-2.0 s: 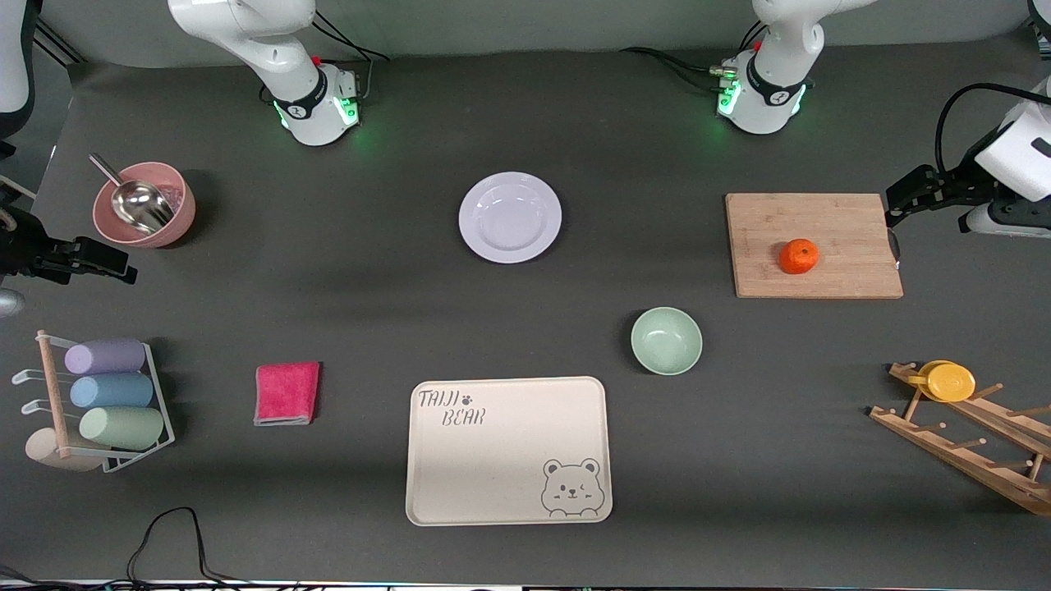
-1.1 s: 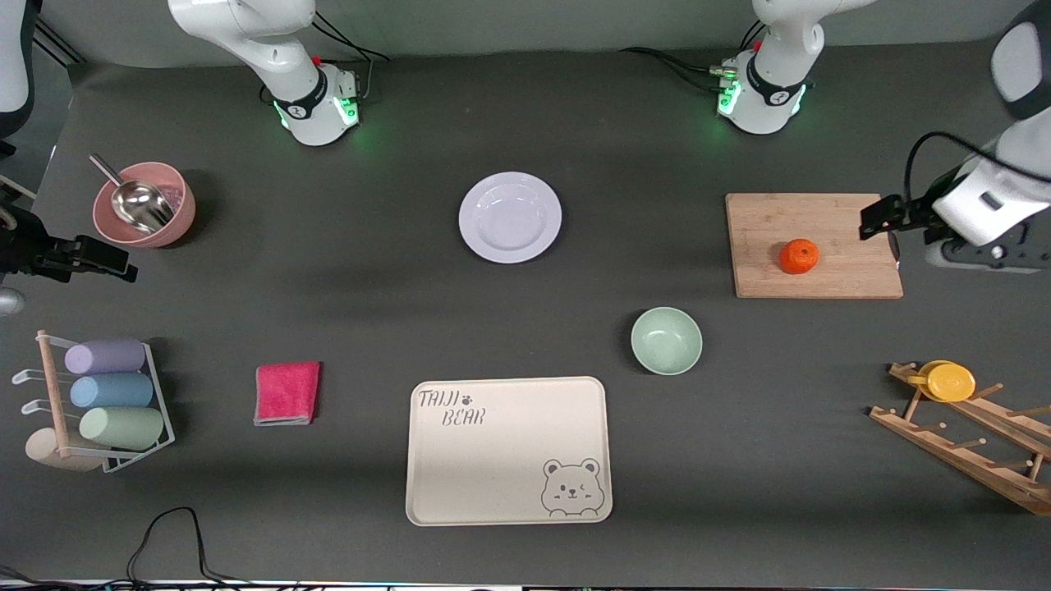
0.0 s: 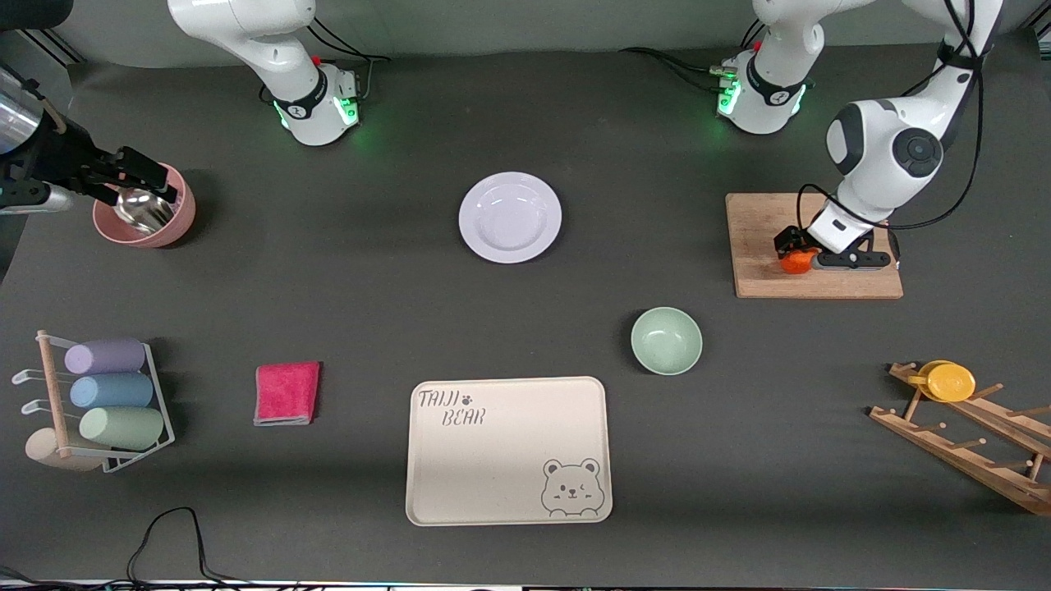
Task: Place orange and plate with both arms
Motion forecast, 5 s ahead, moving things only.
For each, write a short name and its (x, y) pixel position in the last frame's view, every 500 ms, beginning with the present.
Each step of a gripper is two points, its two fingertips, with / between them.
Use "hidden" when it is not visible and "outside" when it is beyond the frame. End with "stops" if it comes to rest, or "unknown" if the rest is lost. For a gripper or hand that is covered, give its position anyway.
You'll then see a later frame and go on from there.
orange: (796, 258) (795, 258) (777, 253) (700, 229) (595, 204) (539, 223) (512, 231) (510, 224) stops
robot's left gripper: (781, 256)/(823, 256) (779, 259)/(811, 259) (771, 253)/(801, 255) (682, 227)/(716, 228) (570, 192)/(605, 189) (504, 214)/(534, 205) (496, 234)/(523, 224) (493, 225)/(520, 214) (497, 233)/(535, 218) (555, 276)/(601, 262) (726, 297)/(788, 292)
robot's right gripper: (122, 201)/(175, 198) (183, 207)/(226, 201) (265, 223)/(298, 217) (317, 226)/(338, 216) (345, 230)/(355, 213) (375, 227)/(378, 208) (378, 229)/(379, 209) (381, 229)/(382, 214) (384, 226)/(385, 218) (386, 228)/(387, 220) (393, 229)/(393, 222)

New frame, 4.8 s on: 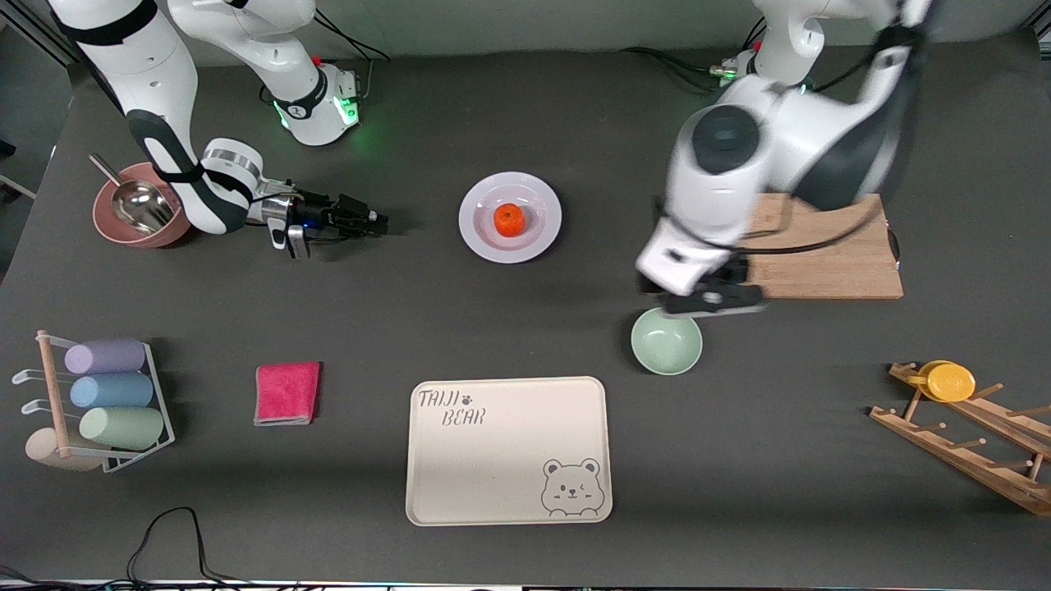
orange: (509, 220) (509, 220) (509, 220) (509, 220) (509, 220) (509, 220) (510, 219) (512, 223) (515, 221) (508, 197) (489, 231)
pale lavender plate: (509, 217) (509, 217) (509, 217) (509, 217) (509, 217) (509, 217) (510, 217) (514, 221) (517, 218) (510, 194) (491, 227)
robot's left gripper: (661, 297)/(719, 291) (827, 291)/(894, 286) (878, 269)/(946, 267) (895, 242)/(965, 242) (879, 245)/(946, 247) (880, 244)/(946, 247) (879, 243)/(945, 247) (878, 243)/(944, 247) (877, 243)/(943, 247) (880, 245)/(947, 249) (886, 258)/(954, 262)
robot's right gripper: (388, 229)/(389, 221) (411, 230)/(411, 222) (437, 230)/(439, 222) (451, 233)/(454, 224) (459, 237)/(462, 229) (469, 235)/(471, 226) (471, 231)/(472, 230) (473, 233)/(473, 232) (471, 236)/(471, 235) (467, 208)/(467, 207) (435, 248)/(435, 247)

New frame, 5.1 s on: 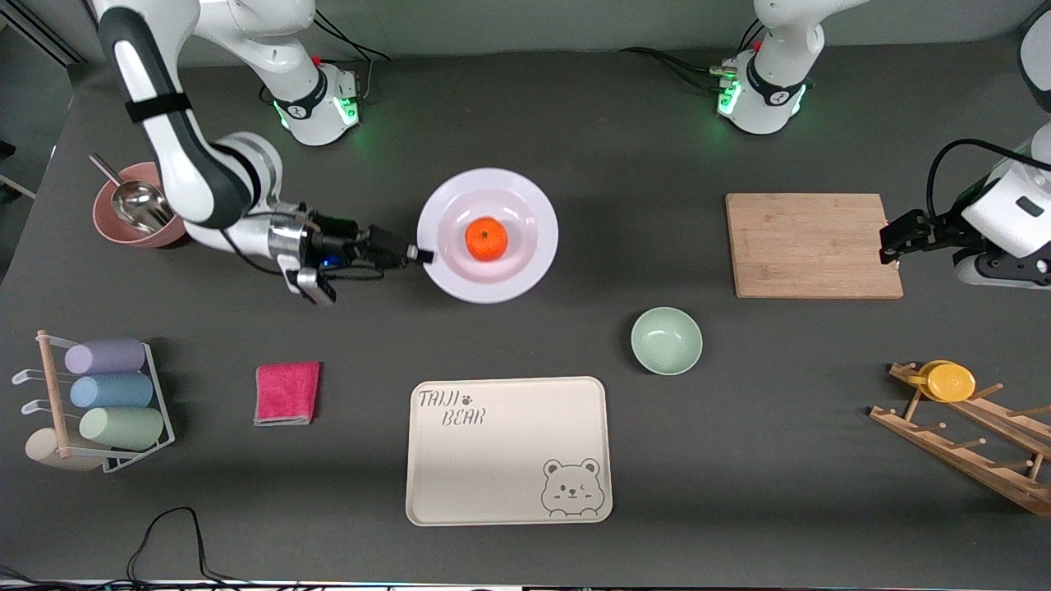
orange: (486, 238) (493, 353) (497, 423) (503, 447) stops
pale lavender plate: (488, 235) (494, 348) (497, 419) (505, 442) stops
robot's left gripper: (885, 258)/(954, 262) (897, 235)/(967, 238) (895, 229)/(963, 232) (903, 229)/(970, 232) (903, 234)/(971, 237) (899, 237)/(966, 241) stops
robot's right gripper: (435, 260)/(435, 259) (442, 372)/(442, 372) (442, 445)/(442, 445) (454, 461)/(454, 461) (458, 456)/(458, 456) (457, 460)/(457, 460) (457, 460)/(457, 460) (457, 460)/(457, 459) (459, 460)/(459, 460) (457, 461)/(460, 458) (441, 463)/(448, 457)

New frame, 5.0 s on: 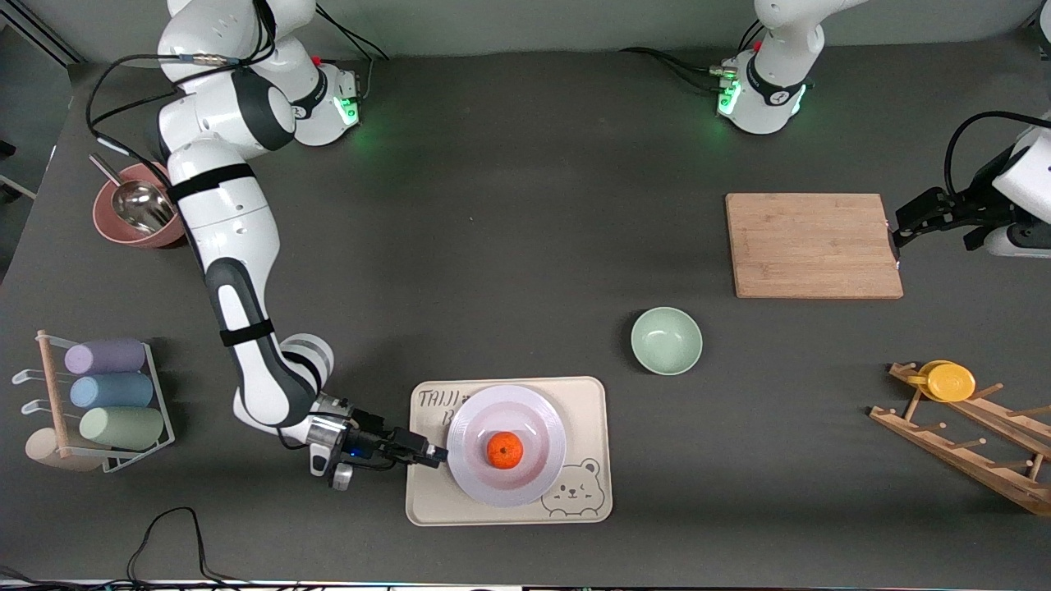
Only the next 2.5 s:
robot's left gripper: (898, 242)/(964, 245) (901, 242)/(966, 244) (904, 242)/(970, 245) (917, 250)/(986, 252) (932, 254)/(1007, 256) (928, 245)/(1001, 248)
robot's right gripper: (441, 463)/(448, 457) (391, 447)/(403, 441) (281, 391)/(304, 373) (147, 314)/(189, 295) (83, 269)/(138, 263) (105, 266)/(163, 263)

